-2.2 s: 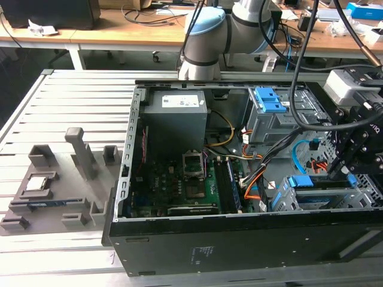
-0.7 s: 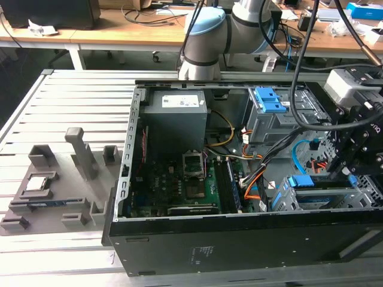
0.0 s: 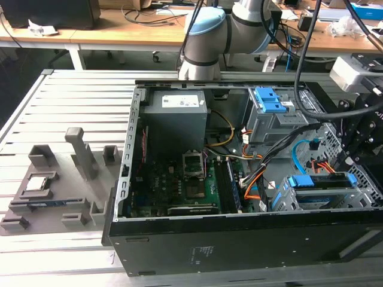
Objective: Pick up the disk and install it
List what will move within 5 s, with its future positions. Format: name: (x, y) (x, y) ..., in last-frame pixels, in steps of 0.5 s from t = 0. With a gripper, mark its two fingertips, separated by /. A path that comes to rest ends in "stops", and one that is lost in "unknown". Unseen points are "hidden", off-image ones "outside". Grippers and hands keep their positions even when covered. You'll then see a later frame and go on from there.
black Robotiq gripper: (335, 167)/(338, 172) (330, 171)/(334, 176) (329, 172)/(333, 176) (330, 170)/(334, 174) (334, 164)/(338, 169) (337, 159)/(342, 164) (341, 154)/(346, 160) (344, 148)/(351, 156) (345, 144)/(352, 153) (343, 141)/(351, 151) (340, 138)/(349, 150)

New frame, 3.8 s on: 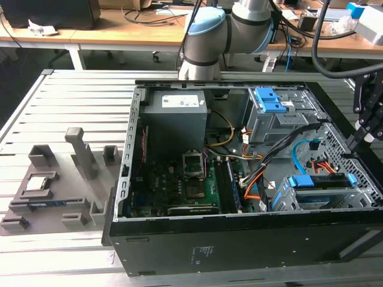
black Robotiq gripper: (347, 145)/(353, 153) (344, 142)/(352, 152) (341, 139)/(350, 150) (339, 136)/(349, 149) (336, 133)/(347, 148) (327, 133)/(338, 148) (316, 134)/(326, 148) (308, 134)/(317, 149) (303, 135)/(312, 149) (302, 136)/(311, 150) (303, 140)/(310, 151)

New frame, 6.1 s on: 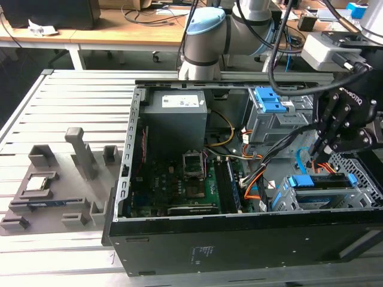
black Robotiq gripper: (311, 156)/(315, 163) (313, 165)/(317, 172) (315, 171)/(320, 177) (317, 173)/(321, 179) (317, 173)/(321, 179) (317, 173)/(321, 179) (317, 172)/(322, 179) (317, 171)/(323, 179) (317, 169)/(324, 178) (317, 167)/(325, 178) (318, 166)/(326, 178)

